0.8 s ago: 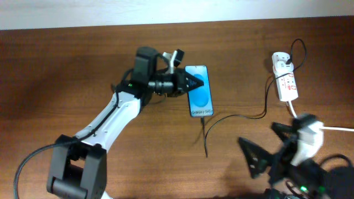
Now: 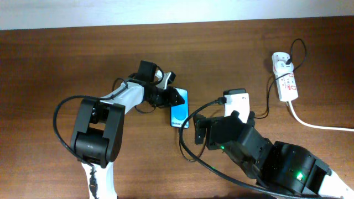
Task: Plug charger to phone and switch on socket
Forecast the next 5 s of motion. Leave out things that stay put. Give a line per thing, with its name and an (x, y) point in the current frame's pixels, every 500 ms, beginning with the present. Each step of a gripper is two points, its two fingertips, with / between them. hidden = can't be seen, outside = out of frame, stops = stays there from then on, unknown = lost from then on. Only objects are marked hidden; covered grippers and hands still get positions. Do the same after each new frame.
robot's left gripper: (178, 103)/(184, 102) (172, 100)/(186, 98) (157, 101)/(177, 97) (82, 115)/(115, 110) (48, 190)/(87, 178) outside/(88, 187) outside/(87, 194) outside (41, 192)/(81, 185) (84, 125)/(110, 119) (87, 131)/(112, 123)
robot's right gripper: (195, 116)/(229, 112) (200, 108)/(234, 107) (215, 98)/(247, 103) (303, 96)/(303, 96) (307, 76)/(307, 76) (294, 71)/(294, 71) (291, 73)/(291, 74) (324, 73)/(324, 73) (348, 63)/(348, 63) outside outside

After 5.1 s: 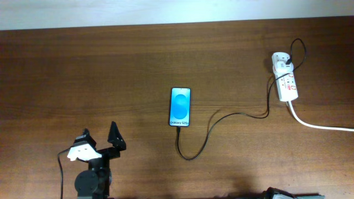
robot's right gripper: outside outside outside outside outside (281, 116)/(306, 121) (264, 113)/(289, 119) (258, 116)/(283, 121) (254, 117)/(279, 120) stops

